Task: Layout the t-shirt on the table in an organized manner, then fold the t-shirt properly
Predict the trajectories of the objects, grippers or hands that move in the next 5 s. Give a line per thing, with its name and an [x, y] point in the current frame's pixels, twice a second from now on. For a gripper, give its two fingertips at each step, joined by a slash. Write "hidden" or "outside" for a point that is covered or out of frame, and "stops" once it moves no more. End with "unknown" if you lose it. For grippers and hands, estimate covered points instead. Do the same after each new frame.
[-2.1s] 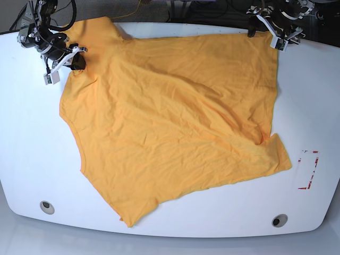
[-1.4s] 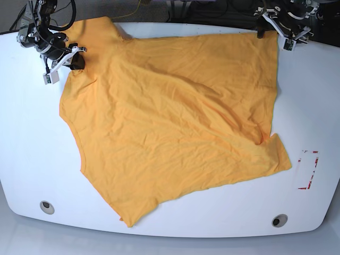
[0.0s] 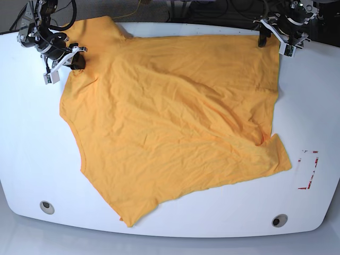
orange t-shirt: [166, 113] [166, 114] [166, 114] [170, 116] [171, 117] [172, 118] [173, 118] [173, 118] [173, 118] [173, 119] [172, 124]
robot's left gripper: [276, 51]/[259, 46] [266, 51]/[261, 50] [264, 50]/[262, 50] [274, 55]/[272, 54] [283, 70]/[282, 69] [283, 71]/[282, 70] [284, 71]/[282, 70] [285, 69]/[283, 69] [284, 69]/[283, 69] [284, 69]/[283, 69] [286, 81]/[284, 81]
robot's right gripper: [83, 70]/[80, 70] [83, 70]/[80, 70] [83, 69]/[80, 70] [81, 69]/[78, 69] [77, 74]/[74, 74] [81, 73]/[66, 74] [84, 60]/[67, 59] [87, 59]/[71, 57] [101, 60]/[86, 60] [94, 56]/[94, 56] [87, 65]/[87, 65]

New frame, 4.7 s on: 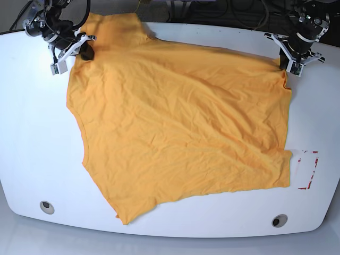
orange t-shirt: [173, 119] [172, 127] [173, 133] [176, 137] [177, 143] [178, 147] stops
robot's left gripper: [284, 72]/[283, 72] [290, 90]/[288, 89] [287, 97]/[286, 97] [288, 94]/[286, 93] [289, 101]/[288, 101] [292, 114]/[290, 114] [291, 114]/[290, 114] [297, 115]/[296, 115] [299, 126]/[298, 125] [302, 127]/[299, 126] [325, 132]/[301, 127]
robot's right gripper: [90, 61]/[89, 61] [87, 72]/[87, 72] [86, 93]/[86, 94] [90, 113]/[90, 113] [90, 134]/[90, 134] [90, 146]/[90, 146] [92, 149]/[92, 149] [94, 153]/[94, 153] [95, 153]/[95, 153] [95, 153]/[87, 149] [91, 160]/[74, 155]

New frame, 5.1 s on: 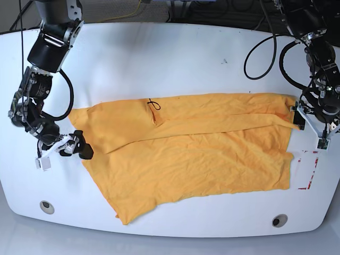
orange t-shirt: [180, 149] [180, 149] [180, 149] [180, 149] [180, 149] [180, 149] [180, 149] [180, 149] [180, 149] [180, 148] [178, 136]
robot's left gripper: [327, 134]/[302, 130] [325, 136]/[300, 132] [329, 138]/[304, 135] outside/[318, 135] outside/[319, 133] [325, 121]/[296, 117] [301, 121]/[273, 112] [298, 110]/[271, 102] [295, 107]/[271, 100] [285, 105]/[277, 103] [283, 96]/[281, 95]
robot's right gripper: [89, 159]/[71, 156] [83, 136]/[63, 134] [85, 125]/[64, 126] [87, 122]/[68, 122] [79, 122]/[78, 122] [80, 117]/[79, 117] [80, 117]/[79, 117] [80, 117]/[79, 117] [80, 117]/[79, 117] [79, 116]/[78, 116] [75, 108]/[74, 108]

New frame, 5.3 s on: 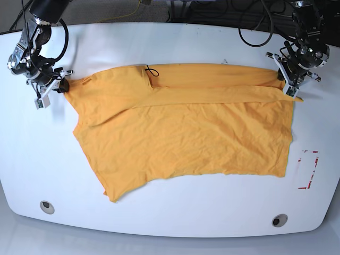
orange t-shirt: [175, 124] [169, 109] [166, 100] [163, 92] [165, 90] [168, 89] [166, 88] [163, 87] [160, 87] stops
robot's left gripper: [284, 82]/[282, 81] [280, 64]/[278, 63] [274, 54]/[272, 53] [281, 57]/[268, 49] [291, 58]/[275, 48] [306, 63]/[290, 52] [310, 67]/[294, 56] [313, 74]/[297, 63] [304, 85]/[288, 74] [301, 91]/[299, 89] [292, 105]/[291, 104]
robot's right gripper: [65, 92]/[64, 92] [55, 72]/[54, 72] [54, 49]/[52, 49] [53, 46]/[52, 46] [54, 46]/[52, 46] [54, 48]/[52, 48] [52, 48]/[51, 48] [52, 50]/[51, 50] [52, 52]/[51, 52] [53, 52]/[52, 52] [54, 56]/[53, 56]

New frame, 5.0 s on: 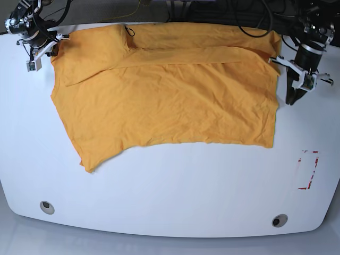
robot's left gripper: [292, 105]/[291, 104] [297, 71]/[295, 70] [273, 61]/[272, 60] [256, 57]/[255, 57] [264, 72]/[263, 71] [288, 97]/[287, 96] [297, 115]/[296, 114] [305, 119]/[284, 110] [302, 127]/[282, 120] [298, 147]/[278, 141] [288, 150]/[269, 142]
robot's right gripper: [54, 56]/[53, 56] [53, 58]/[52, 58] [54, 57]/[53, 57] [54, 57]/[53, 57] [54, 57]/[53, 57] [53, 57]/[52, 57] [53, 57]/[52, 57] [60, 58]/[41, 59] [51, 79]/[30, 81] [61, 125]/[40, 126] [77, 156]/[59, 154]

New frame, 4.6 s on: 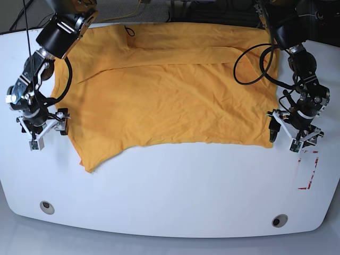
robot's left gripper: [294, 149]/[274, 142] [289, 150]/[269, 142] [289, 149]/[269, 141] [292, 149]/[272, 141] [293, 142]/[274, 135] [291, 147]/[273, 142] [280, 144]/[262, 139] [271, 146]/[254, 140] [281, 151]/[263, 147] [277, 148]/[259, 144] [273, 145]/[256, 142]
robot's right gripper: [64, 133]/[44, 133] [79, 157]/[61, 155] [82, 160]/[67, 155] [92, 155]/[77, 150] [88, 150]/[85, 149] [87, 148]/[86, 147] [87, 148]/[86, 147] [87, 148]/[86, 147] [84, 144]/[82, 143] stops

